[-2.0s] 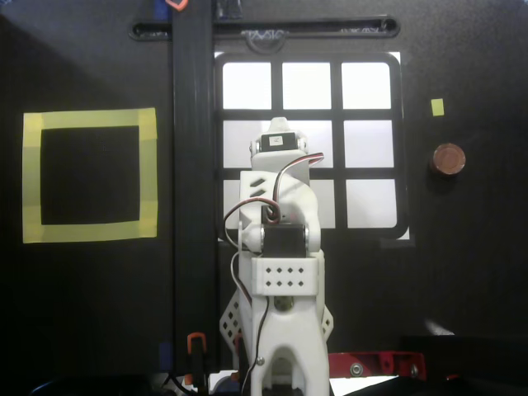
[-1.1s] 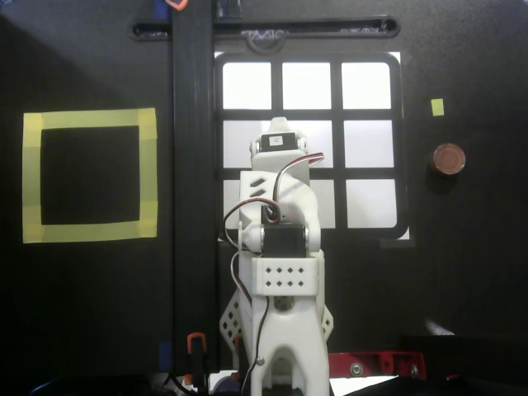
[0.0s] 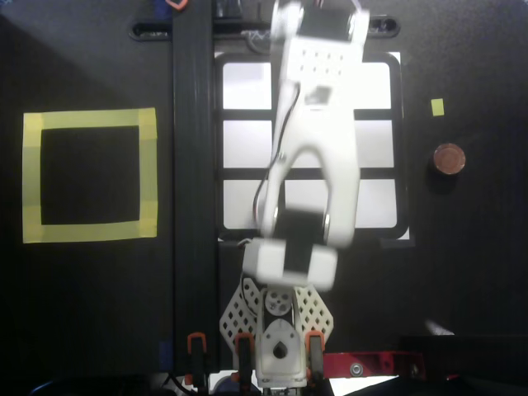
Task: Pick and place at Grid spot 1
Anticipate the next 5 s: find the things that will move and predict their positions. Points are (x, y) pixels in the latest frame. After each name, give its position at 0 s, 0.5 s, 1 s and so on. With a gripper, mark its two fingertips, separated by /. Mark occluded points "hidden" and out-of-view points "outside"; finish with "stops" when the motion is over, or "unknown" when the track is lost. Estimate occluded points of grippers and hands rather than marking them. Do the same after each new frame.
white robot gripper: (310, 40)/(316, 40) (346, 54)/(355, 56) (429, 115)/(448, 130) (426, 148)/(458, 168) (412, 149)/(453, 173) (428, 153)/(453, 173) (432, 144)/(454, 164) (409, 113)/(433, 131) (318, 67)/(349, 73) (272, 65)/(304, 66) (246, 71)/(278, 71)

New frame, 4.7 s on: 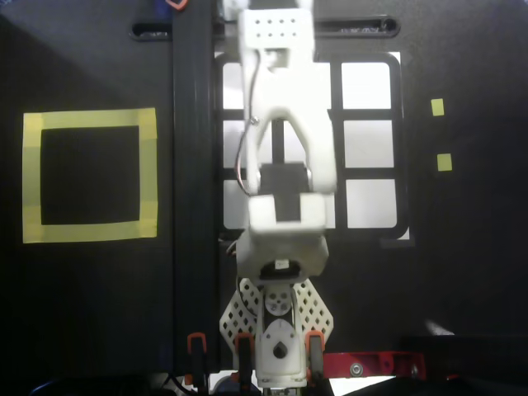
white robot gripper: (254, 64)/(286, 64) (241, 76)/(273, 76) (243, 79)/(274, 79) (267, 67)/(298, 68) (291, 54)/(321, 57) (292, 44)/(310, 45) (279, 75)/(285, 76) (273, 103)/(276, 104) (270, 117)/(273, 119) stops

